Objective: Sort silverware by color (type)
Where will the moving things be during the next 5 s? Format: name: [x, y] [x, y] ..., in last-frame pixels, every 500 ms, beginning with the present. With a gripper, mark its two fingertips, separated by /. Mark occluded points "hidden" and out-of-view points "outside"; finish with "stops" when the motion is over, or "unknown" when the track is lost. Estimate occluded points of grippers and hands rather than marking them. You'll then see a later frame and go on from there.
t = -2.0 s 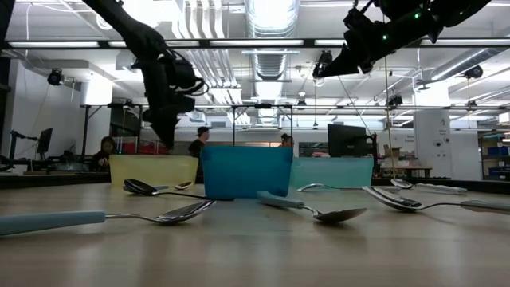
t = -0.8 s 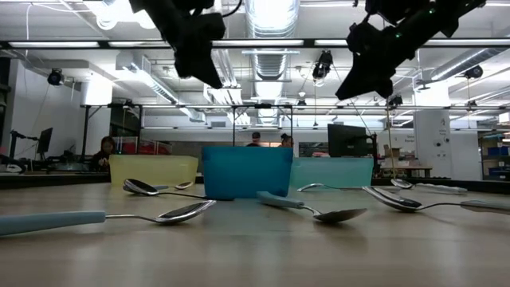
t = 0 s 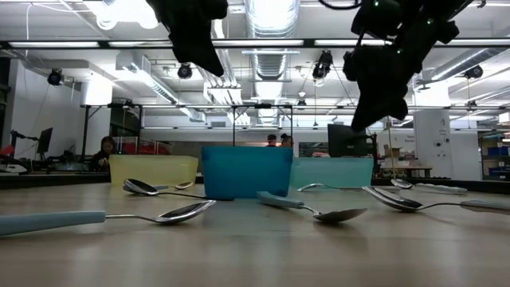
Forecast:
metal spoon with grey-blue handle: [348, 189] [348, 189] [348, 189] [348, 189] [348, 189] [348, 189] [348, 189] [345, 156] [328, 81] [339, 28] [356, 3]
robot's left gripper: [218, 75]/[219, 74] [216, 76]/[216, 75] [216, 77]/[216, 77] [213, 78]/[213, 78] [212, 78]/[212, 78] [214, 77]/[214, 77] [218, 75]/[218, 74] [225, 69]/[225, 69] [241, 44]/[241, 43] [256, 22]/[255, 21] outside
robot's right gripper: [354, 131]/[355, 133] [363, 153]/[364, 154] [353, 165]/[352, 165] [338, 168]/[336, 167] [342, 185]/[339, 183] [345, 195]/[342, 192] [349, 201]/[348, 200] [343, 157]/[343, 157] [321, 78]/[321, 78] [326, 5]/[325, 6] outside

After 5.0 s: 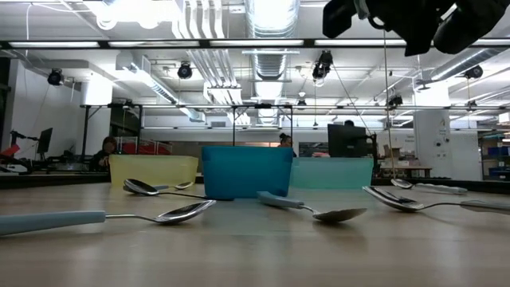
metal spoon with grey-blue handle: [356, 3] [355, 1] [352, 1] [348, 2] hidden hidden [272, 28] [267, 36] [266, 37] [269, 39] [267, 33]
robot's left gripper: outside outside outside outside outside outside [279, 2]/[279, 2] [272, 11]/[272, 11] [273, 10]/[273, 10] [272, 17]/[273, 16] [251, 10]/[256, 2]
robot's right gripper: outside outside outside outside outside outside [288, 22]/[289, 35] [271, 34]/[276, 40] [254, 58]/[260, 60] [262, 62]/[262, 62] [262, 52]/[262, 53]

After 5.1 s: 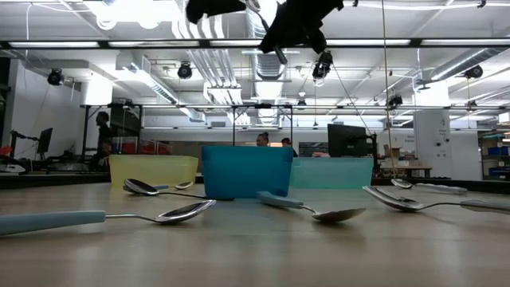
metal spoon with grey-blue handle: [266, 32] [251, 49] [248, 84] [245, 113] [246, 127] [247, 139] [248, 146] stops
robot's left gripper: [245, 8]/outside outside outside outside stops
robot's right gripper: [261, 50]/[261, 50] [245, 68]/[246, 69] [240, 96]/[241, 97] [243, 131]/[244, 132] [244, 146]/[245, 147] [245, 156]/[246, 157] [246, 161]/[247, 162] stops

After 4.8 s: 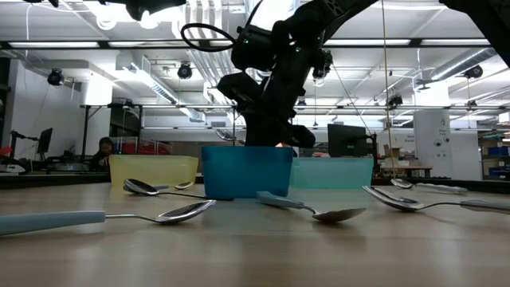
metal spoon with grey-blue handle: [246, 144] [245, 144] [245, 144] [244, 144] [244, 177] [245, 191] stops
robot's left gripper: [186, 2]/outside [186, 2]/outside [186, 2]/outside [186, 2]/outside [186, 2]/outside [186, 3]/outside [185, 30]/[186, 22] [186, 61]/[189, 50] [190, 75]/[194, 63] [193, 76]/[198, 64] [191, 79]/[196, 68]
robot's right gripper: [247, 162]/[249, 164] [247, 163]/[248, 164] [247, 163]/[248, 164] [246, 162]/[248, 164] [243, 159]/[250, 164] [240, 139]/[249, 147] [242, 126]/[247, 132] [256, 113]/[257, 118] [271, 115]/[270, 119] [293, 121]/[291, 126] [313, 101]/[312, 105]

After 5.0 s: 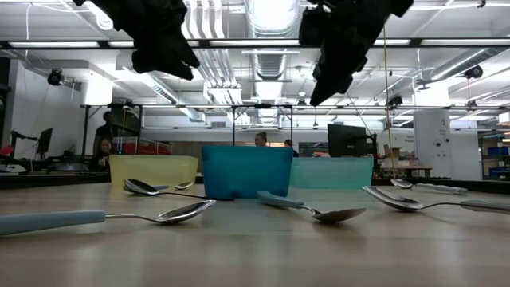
robot's left gripper: [191, 79]/[196, 68] [219, 95]/[225, 87] [242, 119]/[242, 121] [243, 131]/[235, 132] [243, 144]/[230, 148] [243, 159]/[228, 164] [241, 164]/[228, 169] [247, 162]/[235, 167] [243, 156]/[233, 160] [239, 92]/[236, 91] [215, 75]/[217, 73]
robot's right gripper: [313, 101]/[312, 105] [288, 90]/[288, 93] [302, 99]/[301, 102] [302, 99]/[302, 102] [300, 99]/[300, 102] [299, 101]/[299, 103] [298, 100]/[298, 102] [296, 98]/[297, 101] [296, 98]/[297, 101] [298, 102]/[299, 105] [298, 106]/[301, 108]

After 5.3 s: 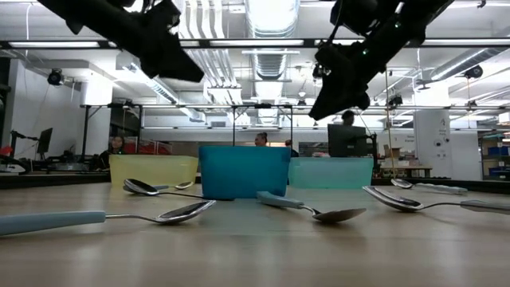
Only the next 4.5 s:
robot's left gripper: [200, 81]/[202, 77] [148, 128]/[152, 125] [149, 151]/[153, 150] [153, 163]/[156, 164] [156, 148]/[157, 151] [149, 152]/[152, 152] [149, 164]/[155, 163] [157, 172]/[162, 170] [159, 191]/[163, 192] [157, 199]/[159, 199]
robot's right gripper: [310, 117]/[313, 119] [311, 115]/[313, 116] [328, 126]/[331, 127] [329, 126]/[332, 126] [308, 87]/[308, 87] [317, 82]/[317, 82] [319, 85]/[319, 85] [308, 81]/[308, 81] [299, 75]/[299, 75] [295, 73]/[295, 73]

